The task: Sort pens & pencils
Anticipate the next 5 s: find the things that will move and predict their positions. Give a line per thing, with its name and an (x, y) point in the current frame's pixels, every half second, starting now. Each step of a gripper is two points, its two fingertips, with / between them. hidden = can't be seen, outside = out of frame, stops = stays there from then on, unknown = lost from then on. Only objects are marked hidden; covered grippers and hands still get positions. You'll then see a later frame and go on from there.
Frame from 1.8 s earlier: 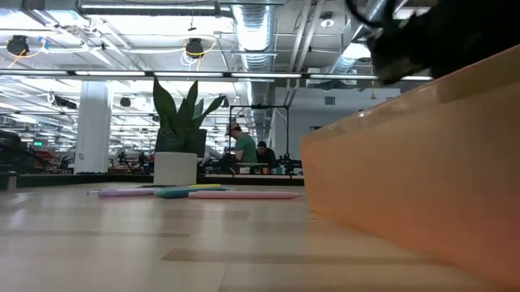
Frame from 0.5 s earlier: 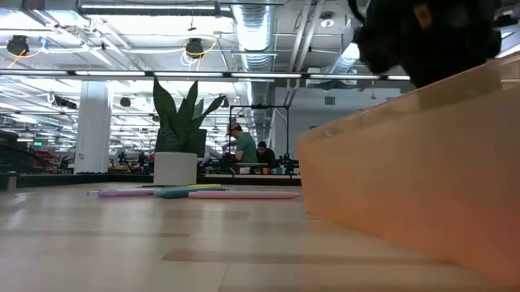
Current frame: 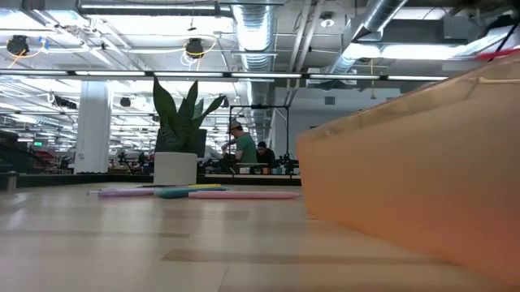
pink pen: (245, 195) (245, 195) (245, 195) (245, 195) (243, 195) (240, 181) (270, 133) (322, 73) (378, 17) (448, 60) hidden
robot's left gripper: outside outside outside (246, 144)/(255, 140) (246, 210)/(252, 213) (244, 201)/(245, 201) (284, 141)/(284, 141) (348, 32)/(349, 31) outside (512, 56)/(514, 54) (502, 39)/outside

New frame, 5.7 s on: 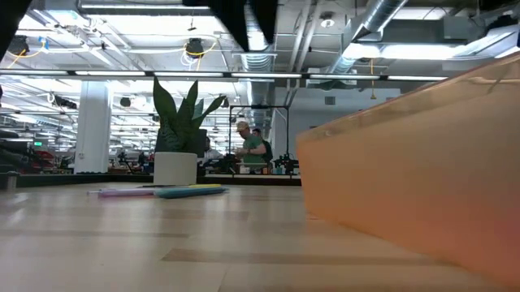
purple mechanical pencil: (136, 192) (136, 192) (136, 192) (144, 187) (157, 178) (170, 170) (222, 105) (260, 49) hidden (375, 12) (413, 29)
robot's left gripper: (249, 52)/(269, 44) (211, 93)/(231, 89) (133, 147)/(149, 149) (115, 192)/(130, 195) (116, 201)/(117, 201) (159, 174)/(160, 174) (209, 126)/(210, 125) (300, 11)/(301, 9) outside (382, 18)/(384, 15) (399, 7)/(399, 5)

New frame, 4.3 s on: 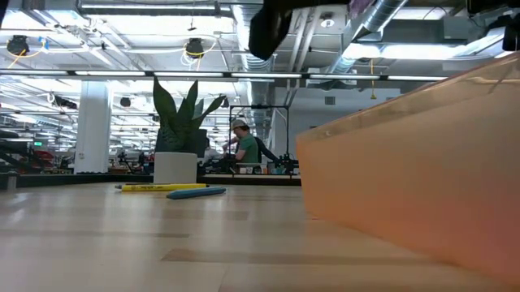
purple mechanical pencil: (360, 6) (398, 23) (435, 40) hidden hidden hidden hidden hidden hidden hidden hidden
robot's left gripper: outside (388, 27)/(389, 24) (410, 36)/(410, 35) (421, 112)/(419, 113) (406, 157)/(402, 159) (422, 150)/(412, 154) (446, 78)/(457, 73) (435, 19)/outside outside outside outside

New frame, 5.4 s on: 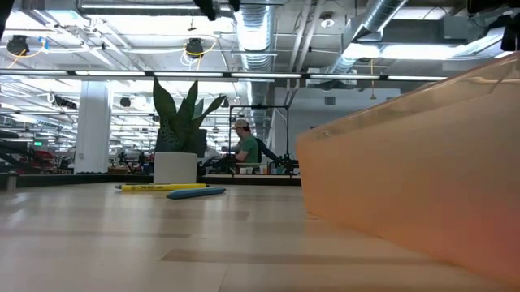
teal pen: (196, 191) (196, 191) (196, 191) (196, 191) (195, 191) (195, 189) (205, 177) (214, 150) (219, 123) (219, 116) (217, 116)
robot's left gripper: (216, 21)/(237, 13) (193, 115)/(214, 110) (174, 160)/(195, 158) (175, 184)/(195, 184) (172, 192)/(191, 194) (167, 203)/(178, 206) (176, 192)/(177, 193) (211, 154)/(212, 154) (214, 124)/(215, 124) (213, 118)/(214, 118) (210, 119)/(211, 119)
robot's right gripper: outside outside outside outside outside outside outside outside outside (515, 49)/(510, 71) outside/(517, 71)

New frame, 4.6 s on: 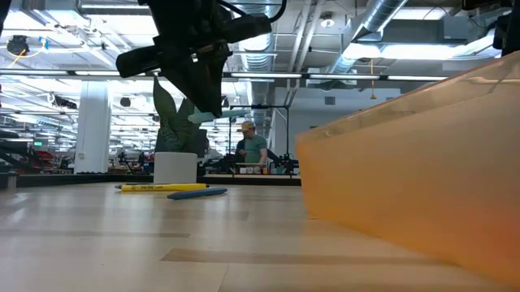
teal pen: (219, 115) (217, 116) (221, 115) (226, 114) (228, 113) hidden hidden hidden hidden (476, 66) hidden
robot's left gripper: (213, 118)/(214, 118) (212, 119)/(213, 119) (214, 119)/(215, 118) (222, 117)/(224, 116) (226, 115)/(227, 114) (243, 106)/(245, 106) (286, 40)/(288, 39) outside (436, 9)/(439, 6) (467, 73)/(471, 71) (435, 109)/(447, 100)
robot's right gripper: (516, 49)/(510, 71) outside outside outside outside stops

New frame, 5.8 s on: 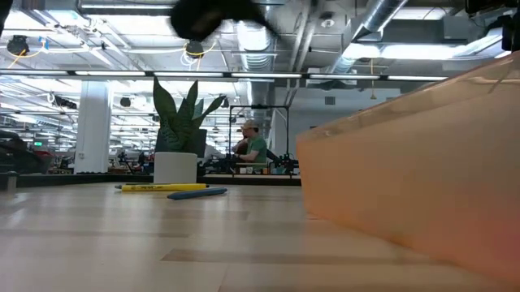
robot's left gripper: (312, 54)/(339, 33) (196, 90)/(217, 86) (197, 85)/(217, 80) (198, 64)/(217, 57) (205, 79)/(224, 71) (199, 78)/(219, 67) (209, 78)/(227, 69) (195, 102)/(211, 99) (177, 175)/(194, 174) (187, 174)/(203, 173) (191, 177)/(207, 177)

